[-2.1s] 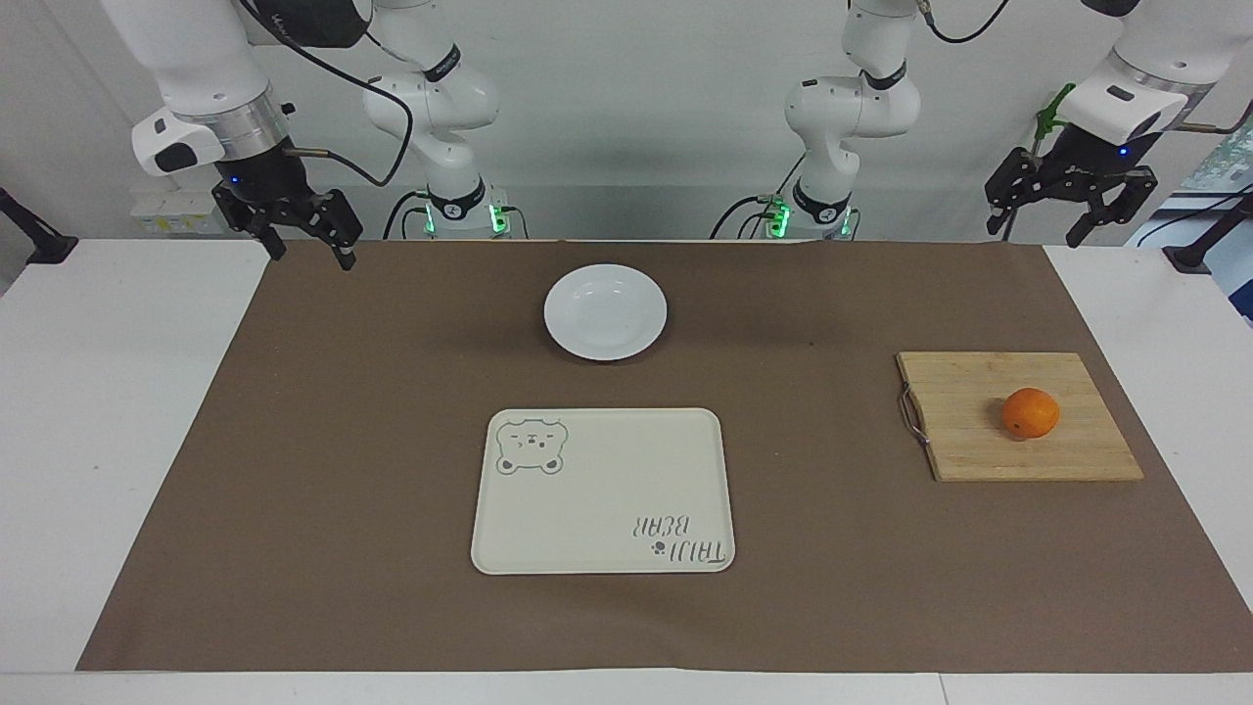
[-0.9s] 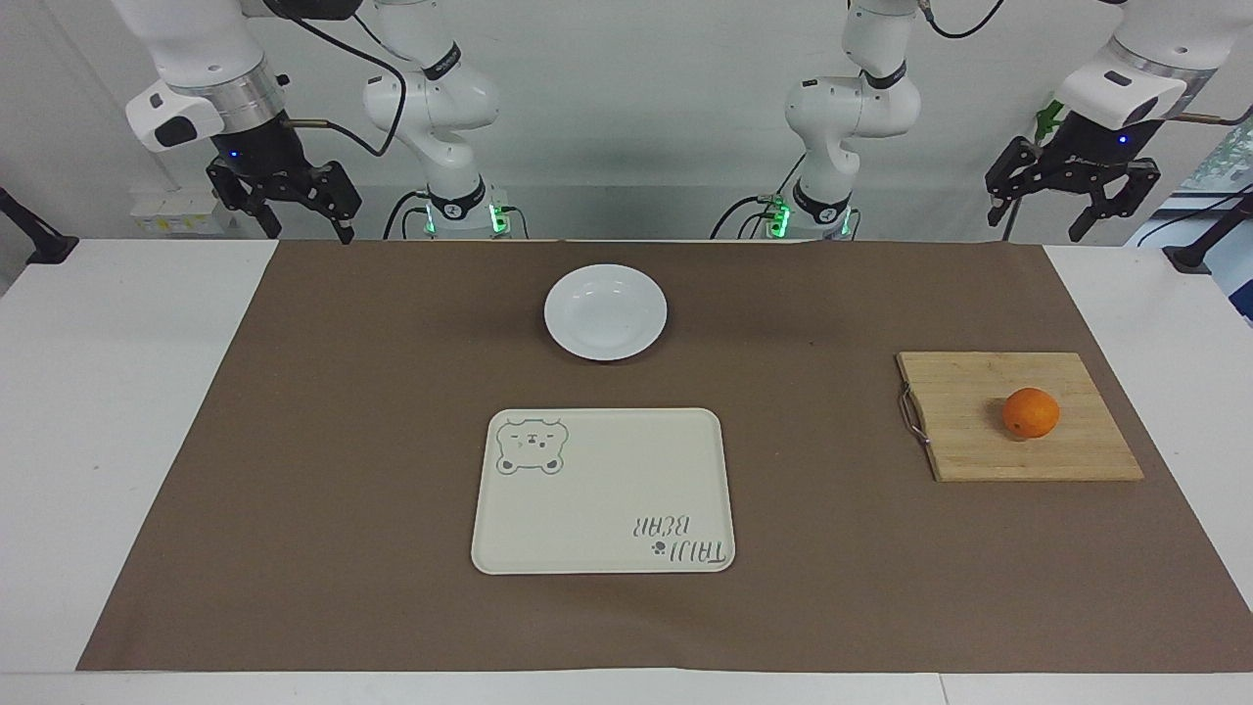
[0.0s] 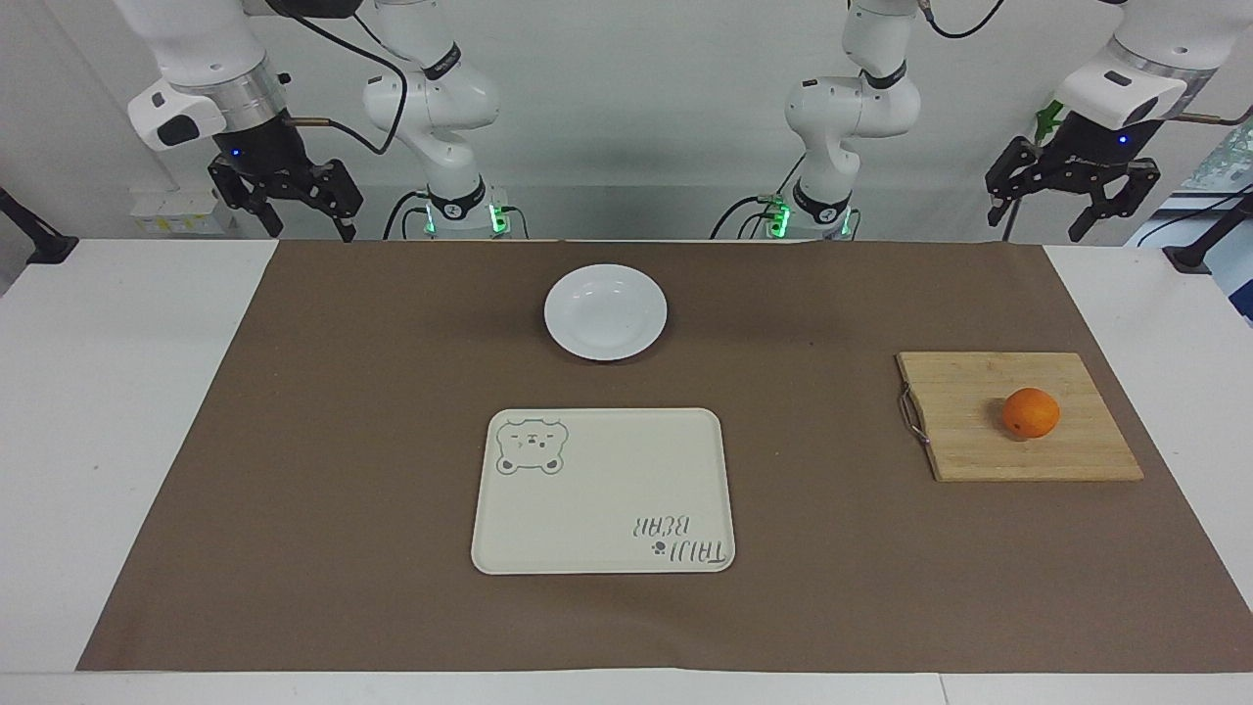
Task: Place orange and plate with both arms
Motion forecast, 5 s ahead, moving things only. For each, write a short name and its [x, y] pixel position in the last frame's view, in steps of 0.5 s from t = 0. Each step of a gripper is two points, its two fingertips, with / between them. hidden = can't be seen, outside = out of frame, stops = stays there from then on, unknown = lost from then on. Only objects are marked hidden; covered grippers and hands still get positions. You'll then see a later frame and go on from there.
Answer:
orange: [1030, 413] [1030, 413] [1030, 413] [1030, 413] [1030, 413] [1030, 413] [1033, 413] [1014, 408] [917, 396] [782, 371] [684, 332]
robot's left gripper: [998, 220]/[1074, 234] [998, 220]/[1074, 234] [999, 220]/[1075, 234] [1032, 275]/[1107, 284] [1036, 365]/[1105, 374] [1017, 416]/[1079, 427] [1010, 414]/[1064, 425] [1007, 417]/[1062, 429] [889, 392]/[940, 410] [759, 368]/[805, 389] [646, 318]/[686, 339]
robot's right gripper: [280, 231]/[348, 236] [280, 231]/[348, 236] [281, 231]/[349, 236] [282, 231]/[350, 236] [284, 231]/[352, 236] [287, 231]/[355, 235] [287, 230]/[356, 233] [288, 230]/[357, 232] [292, 231]/[361, 233] [331, 231]/[394, 227] [344, 235]/[405, 226]

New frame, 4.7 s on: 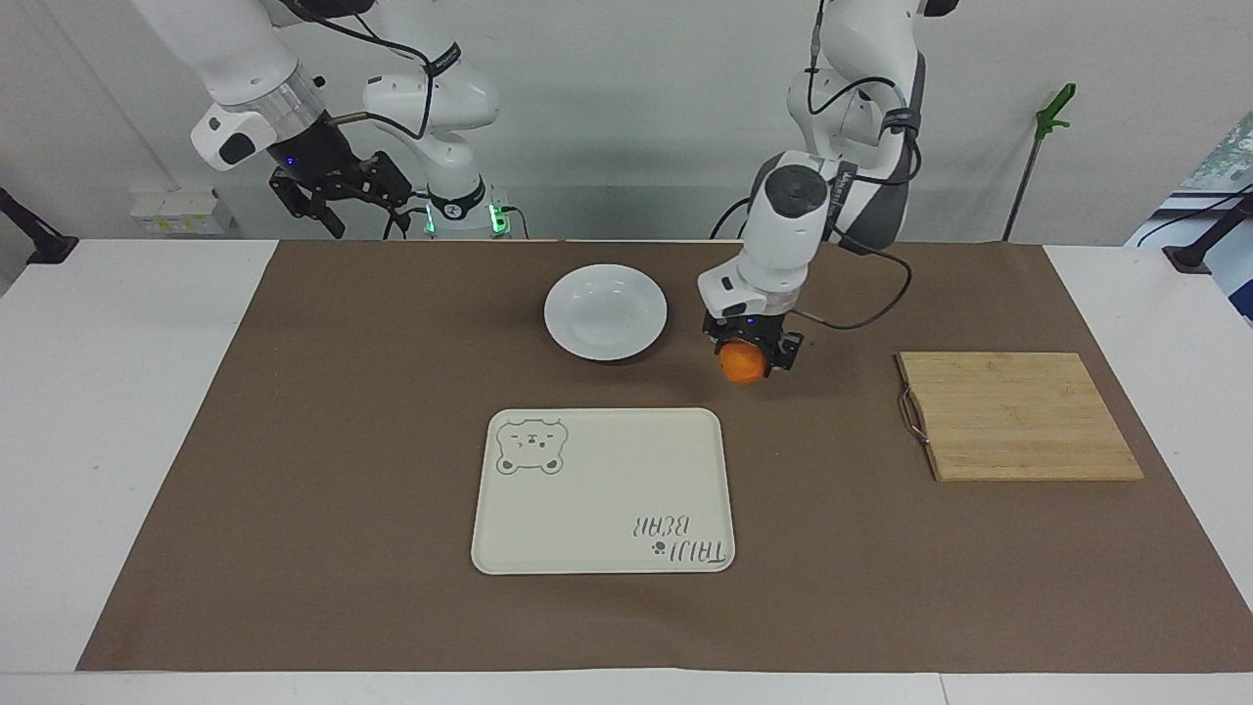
orange: [742, 360] [657, 319] [618, 310] stops
robot's left gripper: [718, 354]/[763, 374] [620, 305]/[658, 327] [593, 298]/[631, 319] [594, 297]/[636, 320] [639, 304]/[689, 324] [785, 304]/[848, 318] [925, 271]/[996, 282] [1007, 216]/[1081, 225] [1003, 227]/[1076, 236] [985, 221]/[1057, 231] [992, 222]/[1064, 231]
robot's right gripper: [342, 232]/[404, 226] [344, 235]/[404, 226] [340, 238]/[399, 226] [337, 242]/[399, 232] [395, 294]/[447, 278] [449, 330]/[492, 309] [483, 338]/[518, 316] [515, 350]/[544, 328] [525, 352]/[554, 330] [538, 349]/[566, 328] [554, 335]/[580, 314]

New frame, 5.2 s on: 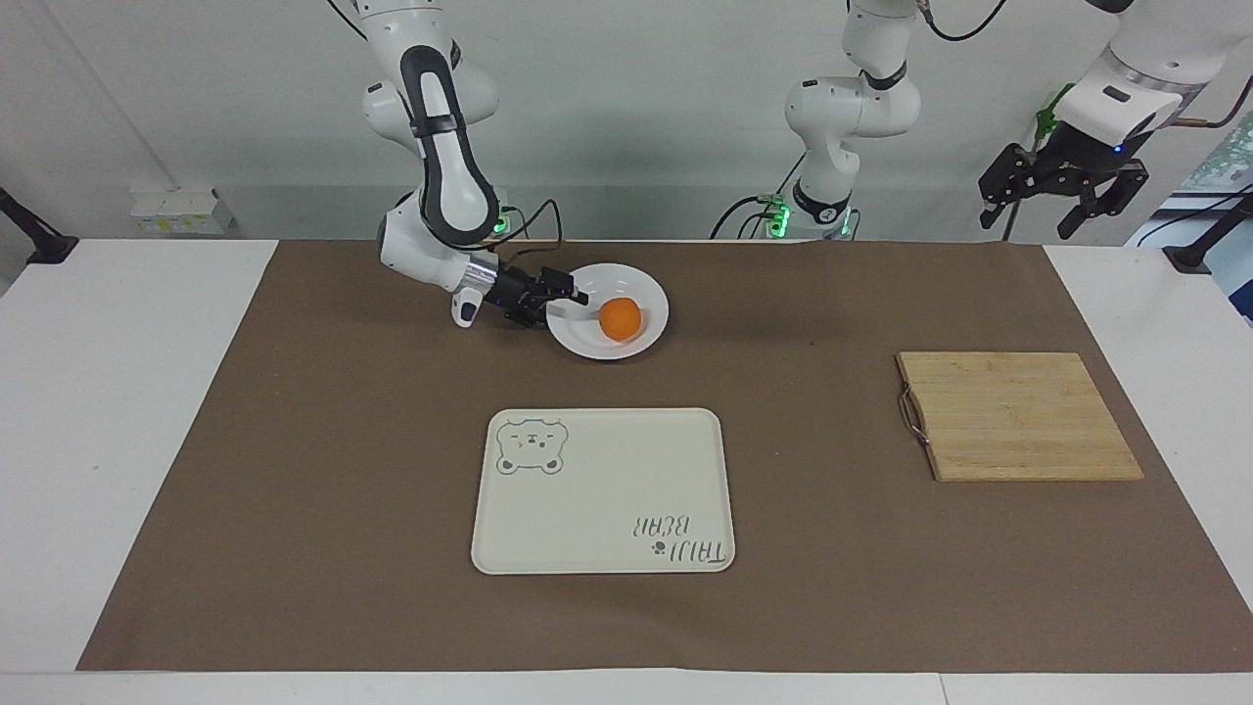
orange: [619, 319] [619, 319] [629, 318] [630, 306] [607, 290] [587, 321] [574, 370] [577, 395] [607, 443] [640, 480] [638, 481]
white plate: [607, 311] [607, 311] [613, 309] [615, 307] [608, 308] [594, 343] [580, 397] [583, 424] [598, 456] [614, 469] [612, 471]
robot's right gripper: [562, 324]/[587, 303] [561, 314]/[586, 293] [576, 308]/[583, 303] [578, 309]/[579, 307] [563, 320]/[564, 319] [550, 355]/[551, 354] [535, 395]/[537, 394] [542, 436]/[544, 436] [571, 450]/[573, 450] stops

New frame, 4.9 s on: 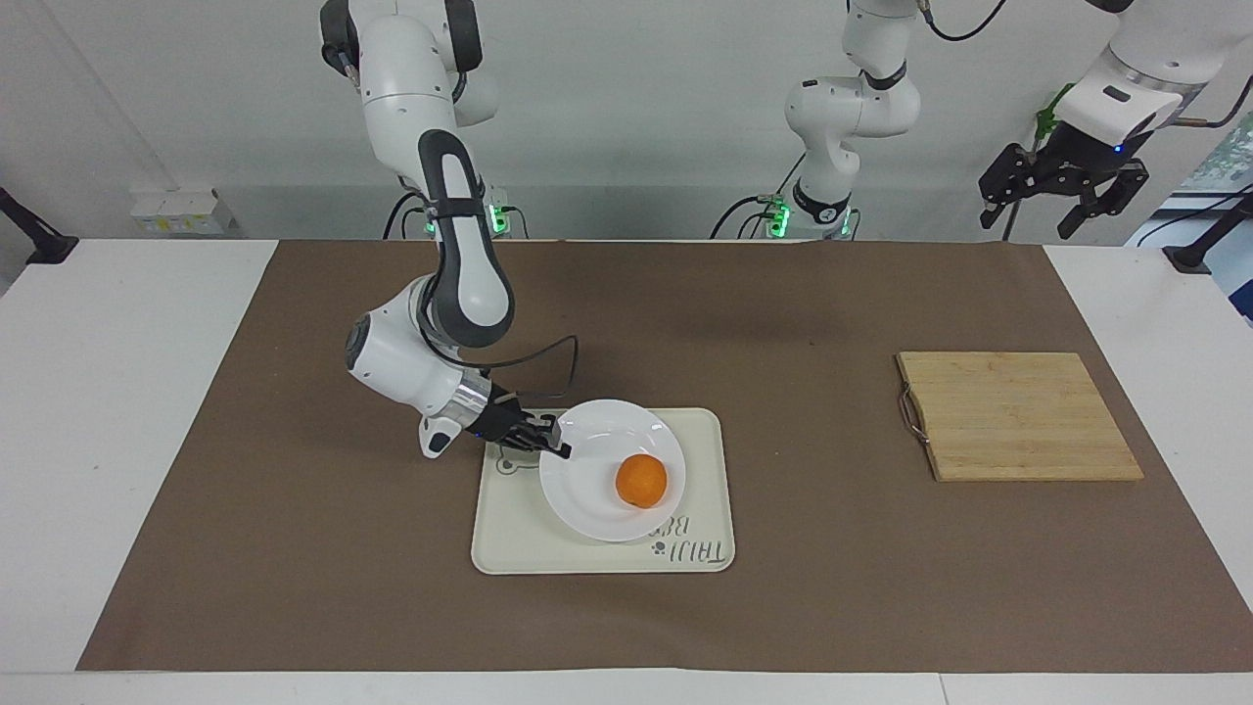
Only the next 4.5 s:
robot's left gripper: [991, 222]/[1063, 231] [991, 222]/[1063, 231] [991, 222]/[1063, 231] [991, 223]/[1063, 230] [971, 224]/[1042, 228] [956, 247]/[1026, 249] [962, 239]/[1033, 246] stops
robot's right gripper: [565, 454]/[567, 454] [533, 468]/[558, 465] [465, 480]/[513, 472] [419, 438]/[476, 435] [403, 360]/[461, 365] [338, 288]/[399, 296] [279, 251]/[341, 260] [261, 204]/[326, 214] [265, 199]/[330, 208] [270, 201]/[336, 209]

